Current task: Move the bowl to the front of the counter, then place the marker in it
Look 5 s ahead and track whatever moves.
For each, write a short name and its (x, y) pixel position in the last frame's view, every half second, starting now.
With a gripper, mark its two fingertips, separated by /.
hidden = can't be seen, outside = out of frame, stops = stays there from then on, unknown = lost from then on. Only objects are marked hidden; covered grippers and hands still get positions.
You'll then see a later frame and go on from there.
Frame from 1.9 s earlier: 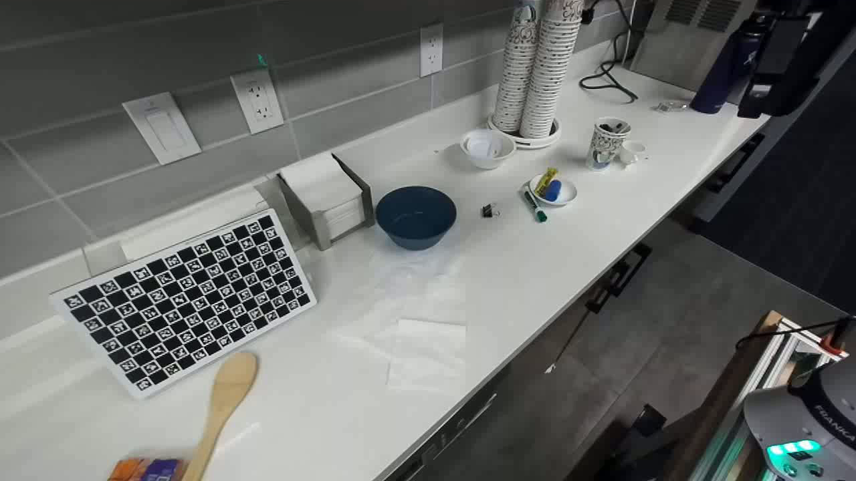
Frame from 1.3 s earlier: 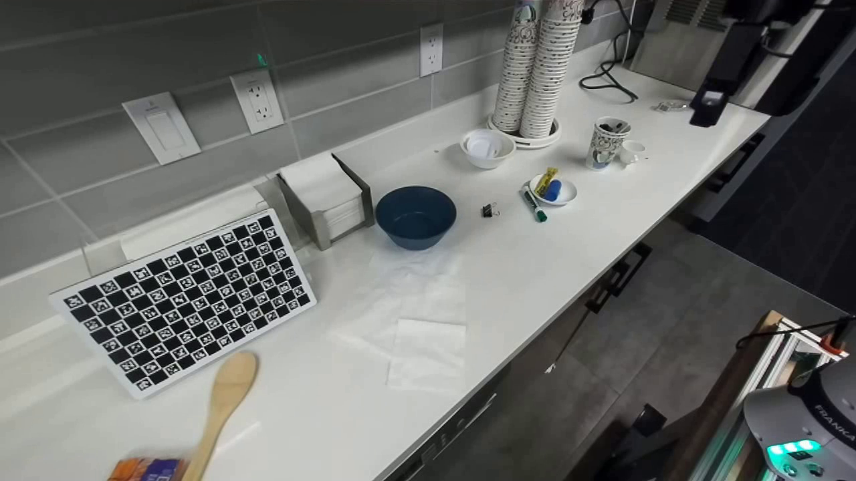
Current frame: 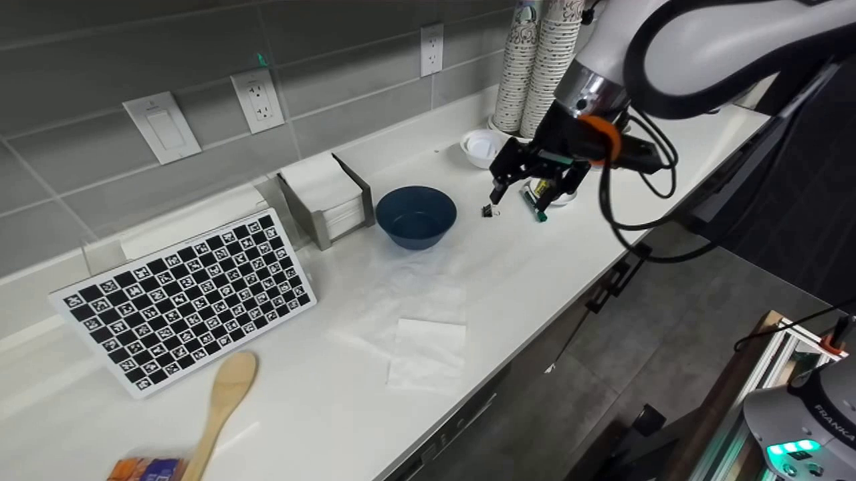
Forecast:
dark blue bowl: (416, 218) (416, 218) (416, 218) (410, 217) (404, 205) (439, 176) (491, 162) (522, 181) (542, 215) (554, 227) (560, 232)
folded white napkin: (428, 354) (428, 354) (416, 357) (417, 358) (449, 358) (460, 359) stops
gripper: (538, 208)/(495, 201) (493, 233)/(453, 220) (451, 252)/(414, 239) (433, 247)/(418, 241) (433, 223)/(431, 222) (464, 188)/(463, 187) (529, 176)/(528, 175) (553, 179)/(551, 178) (584, 231)/(582, 230) (595, 238)/(593, 237) (605, 245)/(602, 245)

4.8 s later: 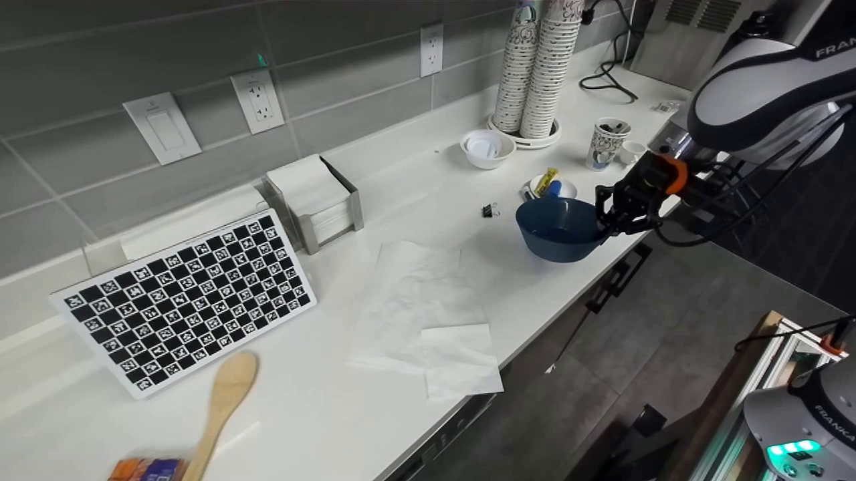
dark blue bowl: (560, 228) (558, 238) (557, 247) (555, 254) stops
gripper: (598, 241)/(596, 240) (605, 246)/(603, 245) (599, 255)/(597, 254) (590, 261)/(586, 260) (592, 256)/(567, 248) (638, 207)/(601, 192) (605, 185)/(569, 163) (601, 170)/(561, 158) (601, 183)/(559, 176) (565, 203)/(525, 200) (559, 195)/(523, 189)

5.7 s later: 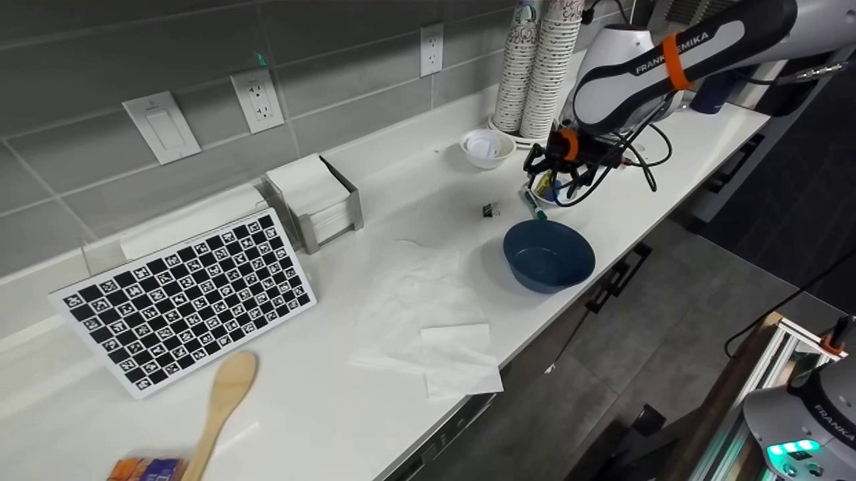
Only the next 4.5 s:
green marker: (534, 204) (534, 204) (534, 204) (533, 205) (529, 205) (521, 196) (547, 183) (582, 202) (557, 250) (537, 264)
small white dish with yellow and blue items: (552, 191) hidden hidden hidden (571, 190) stops
gripper: (567, 195)/(531, 186) (563, 210)/(527, 201) (554, 213)/(520, 204) (544, 213)/(526, 207) (536, 209)/(528, 208) (522, 204)/(515, 202) (545, 178)/(538, 175) (587, 205)/(579, 202) (593, 239)/(580, 236) (567, 238)/(532, 224)

